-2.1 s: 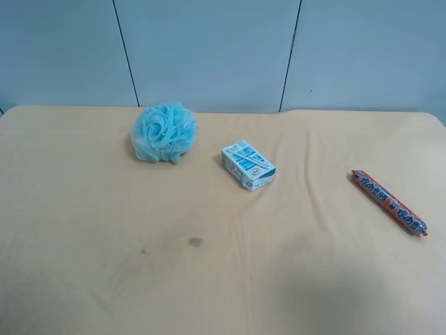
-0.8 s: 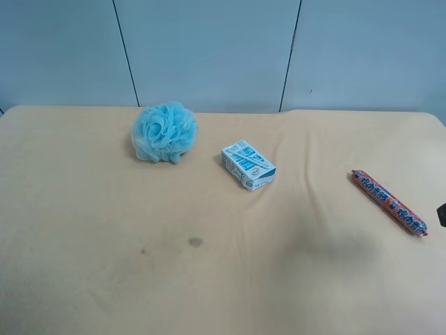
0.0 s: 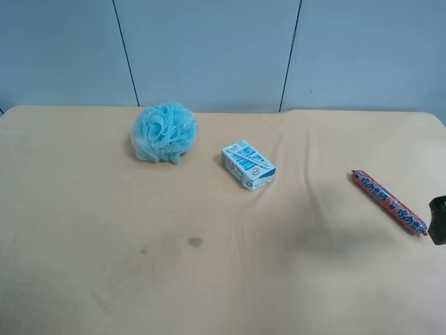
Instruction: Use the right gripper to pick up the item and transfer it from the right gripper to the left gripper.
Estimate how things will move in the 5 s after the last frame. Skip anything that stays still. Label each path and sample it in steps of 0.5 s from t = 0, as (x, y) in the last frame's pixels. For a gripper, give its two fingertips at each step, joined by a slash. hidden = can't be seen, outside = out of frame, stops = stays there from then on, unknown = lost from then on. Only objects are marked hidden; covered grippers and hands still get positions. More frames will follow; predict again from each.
red wrapped sausage: (389, 202) (389, 202) (389, 202) (389, 202) (389, 202) (389, 202) (388, 203) (386, 205) (383, 207) (387, 196) (367, 163)
right gripper: (436, 239)/(431, 206) (417, 236)/(410, 206) (421, 237)/(412, 208) (416, 234)/(407, 208) (401, 229)/(392, 206) (386, 225)/(376, 203) (375, 224)/(365, 203) (377, 226)/(365, 209) (381, 227)/(365, 214) (384, 217)/(367, 203) (367, 187)/(353, 174)

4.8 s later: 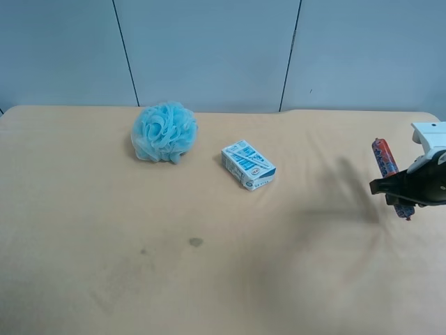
red wrapped sausage: (393, 179) (329, 138) (265, 96) (239, 79) (225, 70) (222, 66) (219, 60) (219, 59) (218, 58) (216, 56) (210, 50)
left gripper: outside outside outside outside outside outside outside (0, 126)/(4, 137) (64, 70)/(51, 90) (134, 14)/(102, 42) (179, 12)/(145, 34)
right gripper: (387, 200)/(372, 187) (336, 169)/(324, 154) (284, 139)/(275, 121) (266, 128)/(254, 110) (259, 125)/(241, 105) (256, 123)/(237, 103) (253, 119)/(234, 100) (252, 117)/(234, 99) (251, 117)/(233, 98) (249, 115)/(230, 97) (242, 105)/(219, 87)

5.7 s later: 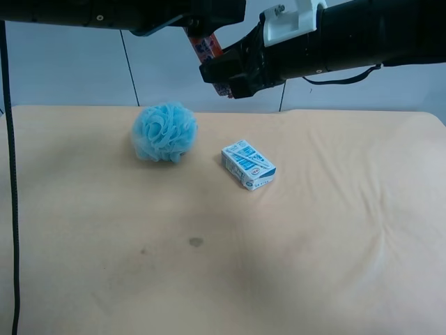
red wrapped sausage: (201, 40) (200, 36) (203, 32) (203, 29) (195, 26) (180, 19) (171, 15) stops
left gripper: (243, 9)/(208, 22) (229, 2)/(203, 4) (217, 0)/(203, 0) (214, 0)/(203, 0) (207, 0)/(197, 0) (192, 0)/(183, 0) (183, 0)/(175, 0) stops
right gripper: (232, 89)/(203, 73) (231, 88)/(202, 72) (231, 88)/(201, 71) (231, 84)/(202, 68) (264, 31)/(227, 11) (335, 37)/(283, 22) (445, 75)/(426, 64) outside outside outside outside

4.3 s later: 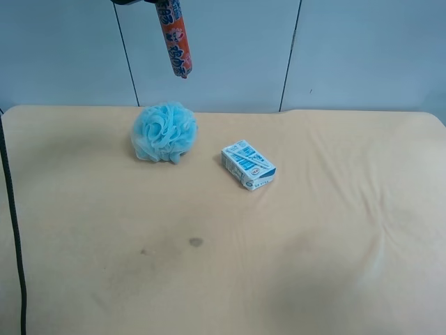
red wrapped sausage: (169, 14) (169, 13) (168, 13) (121, 42) (74, 71) (67, 114) (76, 138) (93, 143) (120, 152) (126, 155) (126, 155)
left gripper: (182, 0)/(174, 0) (181, 0)/(173, 0) (180, 0)/(172, 0) (133, 24)/(125, 26) (86, 47)/(78, 52) (80, 89)/(73, 94) (89, 115)/(82, 119) (93, 118)/(78, 114) (99, 120)/(77, 107) (100, 109)/(77, 96) (79, 76)/(50, 60)

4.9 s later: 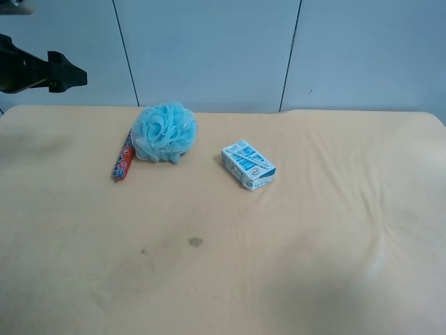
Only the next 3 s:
left gripper: (86, 78)/(56, 61) (42, 66)/(21, 50) (16, 59)/(0, 43) outside outside outside outside

